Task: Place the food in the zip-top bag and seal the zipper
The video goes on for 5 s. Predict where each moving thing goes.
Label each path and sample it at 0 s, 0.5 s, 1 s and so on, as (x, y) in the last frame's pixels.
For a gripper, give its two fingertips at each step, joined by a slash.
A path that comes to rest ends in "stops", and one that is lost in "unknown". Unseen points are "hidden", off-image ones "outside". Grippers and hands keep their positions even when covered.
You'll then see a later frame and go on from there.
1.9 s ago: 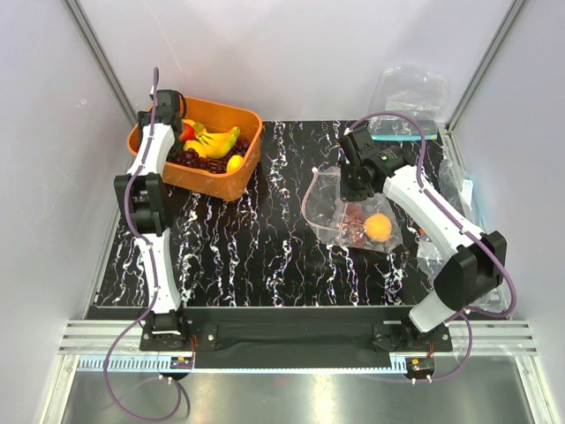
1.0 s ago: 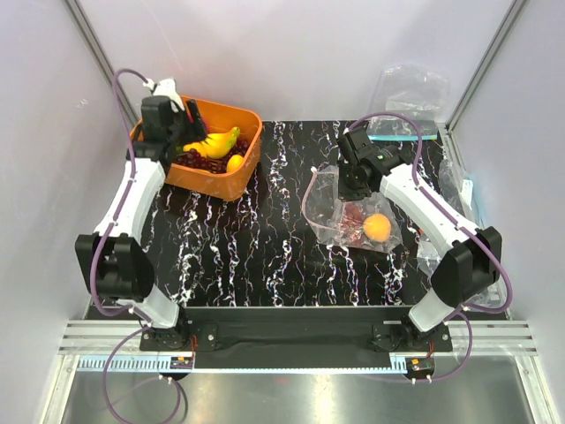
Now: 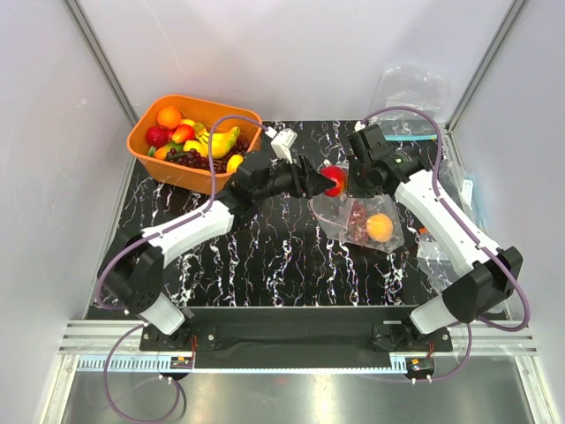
red apple: (332, 180) (341, 197) (348, 209) (349, 212) (350, 216) (349, 220) stops
red-orange pepper: (185, 133) (185, 133) (185, 133) hidden hidden (180, 137) hidden (208, 134) stops
robot's left gripper: (321, 180)/(334, 183) (331, 189)/(346, 192) (316, 185)/(339, 190) (229, 112)/(259, 109) (177, 114)/(205, 120) (171, 131)/(195, 140) (178, 133)/(184, 134) (199, 113)/(203, 112) (188, 121)/(217, 117) (188, 144)/(214, 141) (202, 144)/(210, 143)

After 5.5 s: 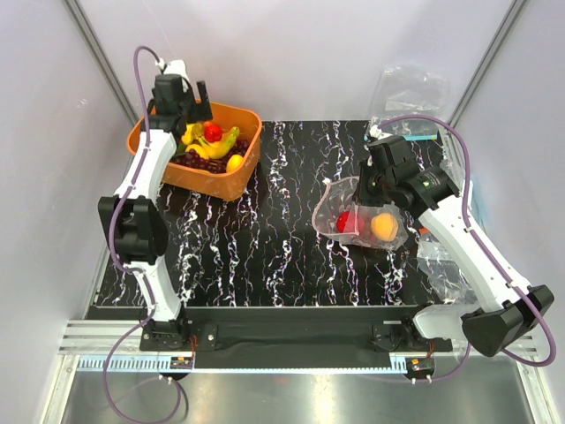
red-orange pepper: (212, 132) (212, 132) (215, 132) (215, 130) (260, 145) (299, 163) (336, 202) (340, 214) (342, 219) stops
robot's left gripper: (178, 114)/(206, 110) (193, 122)/(218, 115) (206, 135)/(223, 127) (206, 129)/(221, 122) (228, 125)/(243, 121) (294, 165)/(308, 168) (329, 203)/(343, 208) (337, 209)/(356, 215) (327, 202)/(351, 211) (234, 142)/(265, 141) (155, 114)/(186, 111)

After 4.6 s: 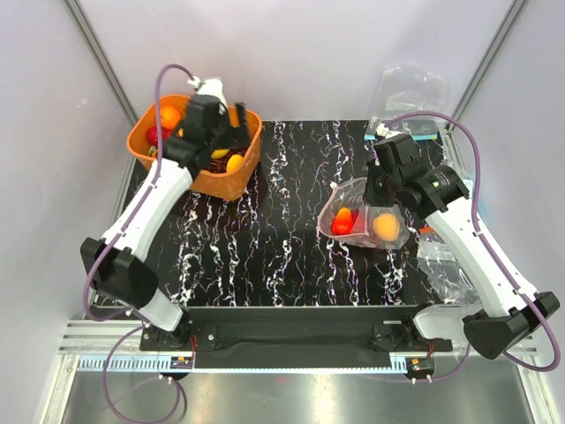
red apple: (354, 222) (352, 223) (350, 225) (350, 227) (349, 229) (350, 230) (354, 230) (355, 230) (353, 236) (354, 241) (353, 243)
red-orange pepper: (343, 222) (339, 220) (335, 220) (332, 221) (329, 222) (329, 223) (334, 224) stops
red-yellow apple: (157, 136) (157, 136) (156, 135) (154, 134) hidden hidden (255, 154) (315, 198) (348, 217) (367, 218) (375, 218)
yellow peach: (386, 227) (385, 227) (384, 227) (384, 228) (383, 228) (383, 228) (385, 228) (384, 227) (381, 234) (382, 242) (380, 246)
robot's left gripper: (215, 135)/(246, 133) (152, 116)/(182, 114) (155, 128)/(181, 132) (146, 130)/(170, 130) (144, 139)/(160, 136) (178, 119)/(196, 113) (245, 152)/(262, 150) (310, 195)/(325, 201) (341, 204)/(357, 210) (338, 201)/(363, 212) (231, 144)/(262, 143)
robot's right gripper: (366, 197)/(366, 197) (363, 195)/(363, 195) (349, 196)/(349, 196) (346, 197)/(346, 197) (343, 197)/(343, 197) (342, 200)/(342, 200) (347, 201)/(347, 201) (357, 198)/(357, 198) (362, 198)/(362, 198) stops

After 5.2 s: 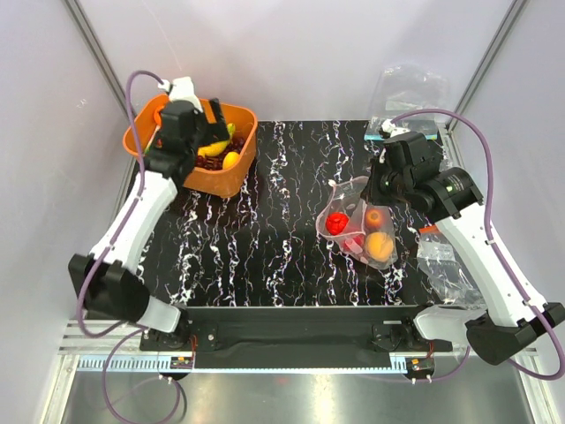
red-orange pepper: (336, 223) (332, 225) (328, 228) (326, 231) (326, 231) (328, 231) (330, 230) (334, 230) (338, 230) (343, 227) (352, 219)
orange: (165, 116) hidden (164, 114) hidden hidden (165, 98) (251, 150) (304, 189) (339, 213) (349, 218) (342, 228)
robot's left gripper: (192, 129)/(223, 123) (160, 111)/(188, 105) (157, 115)/(183, 116) (142, 115)/(162, 114) (143, 123)/(164, 119) (155, 103)/(177, 93) (253, 150)/(272, 152) (310, 193)/(326, 203) (337, 214)/(353, 223) (341, 206)/(365, 218) (311, 194)/(340, 207)
robot's right gripper: (364, 194)/(364, 194) (353, 197)/(353, 197) (346, 203)/(346, 203) (344, 203)/(344, 203) (343, 205)/(343, 205) (347, 206)/(347, 206) (350, 204)/(350, 204) (356, 207)/(356, 207) (368, 209)/(368, 209) stops

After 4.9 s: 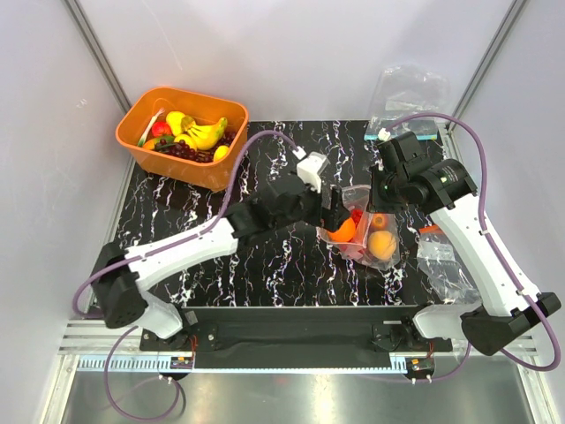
clear zip-top bag with pink zipper: (361, 228) (362, 228) (348, 219) (315, 198) (297, 195) (289, 191) (289, 193) (294, 198) (305, 212) (293, 217) (297, 223)
red apple: (352, 247) (352, 247) (338, 238) (304, 218) (283, 213) (282, 206) (280, 209) (285, 217) (301, 234) (293, 237) (298, 243)
red-orange pepper: (352, 219) (352, 219) (342, 210) (316, 190) (299, 188) (300, 188) (302, 186) (307, 193) (318, 210) (293, 206) (290, 211)
red-yellow apple: (378, 221) (378, 221) (378, 221) hidden hidden hidden hidden hidden hidden (269, 222) (273, 228)
orange: (342, 229) (342, 228) (330, 216) (299, 192) (284, 189) (286, 187) (286, 187) (289, 194) (295, 212) (278, 220) (279, 228)
yellow peach: (382, 245) (382, 245) (363, 235) (317, 211) (297, 208) (297, 208) (296, 209) (304, 217) (320, 234) (302, 224) (303, 225)
robot's left gripper: (322, 200)/(349, 213) (315, 192)/(344, 205) (333, 180)/(334, 180) (306, 159)/(306, 159) (297, 157)/(297, 157) (293, 154)/(293, 154) (293, 155)/(294, 155) (290, 153)/(291, 153) (287, 152)/(287, 152) (267, 167)/(281, 171) (233, 177)/(262, 185)
robot's right gripper: (370, 208)/(370, 208) (370, 208)/(370, 208) (367, 211)/(367, 211) (352, 220)/(365, 221) (335, 215)/(349, 216) (323, 211)/(340, 211) (299, 220)/(318, 217) (309, 217)/(309, 217) (317, 200)/(317, 200) (318, 231)/(318, 231) (331, 228)/(331, 228)

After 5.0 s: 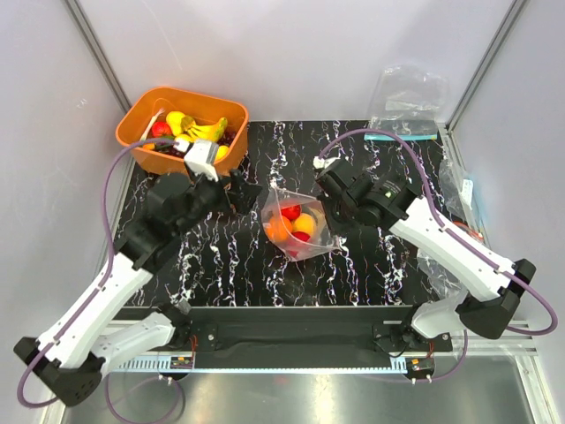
clear zip-top bag with pink zipper: (298, 223) (311, 233) (316, 236) (315, 233) (315, 232) (313, 234) (312, 233) (309, 235) (296, 236) (273, 235) (274, 242)
red apple: (298, 243) (312, 248) (315, 249) (315, 250) (316, 254) (312, 255) (311, 255) (312, 256) (309, 252) (292, 242) (293, 251)
red-orange pepper: (290, 211) (298, 219) (300, 222) (300, 222) hidden hidden hidden hidden hidden hidden hidden
red-yellow apple: (273, 229) (282, 236) (285, 239) (287, 234) (289, 225) (286, 225) (285, 225) (283, 228) (274, 230) (255, 230) (253, 237)
orange: (279, 229) (288, 238) (291, 240) (292, 240) (294, 243) (291, 244) (289, 243) (290, 246) (285, 247) (270, 243) (271, 251)
yellow peach: (304, 225) (312, 230) (314, 231) (313, 232) (309, 235) (306, 236) (305, 236) (303, 239) (293, 240) (271, 233) (268, 241)
small bunch of red grapes: hidden hidden hidden hidden (278, 236) (274, 237) (273, 237) (270, 242) (258, 246) (238, 243) (238, 254)
robot's left gripper: (232, 179)/(261, 186) (251, 206)/(274, 216) (279, 201)/(291, 223) (296, 211)/(296, 211) (293, 211)/(293, 211) (290, 211)/(290, 211) (288, 210)/(288, 211) (284, 193)/(293, 210) (292, 200)/(292, 200) (280, 200)/(280, 200) (282, 191)/(286, 206)
robot's right gripper: (333, 229)/(333, 229) (351, 233)/(351, 233) (352, 230)/(352, 230) (342, 226)/(356, 219) (306, 200)/(320, 188) (286, 201)/(296, 187) (288, 192)/(288, 192) (288, 199)/(288, 199) (289, 205)/(289, 205) (291, 202)/(291, 202) (299, 207)/(299, 207)

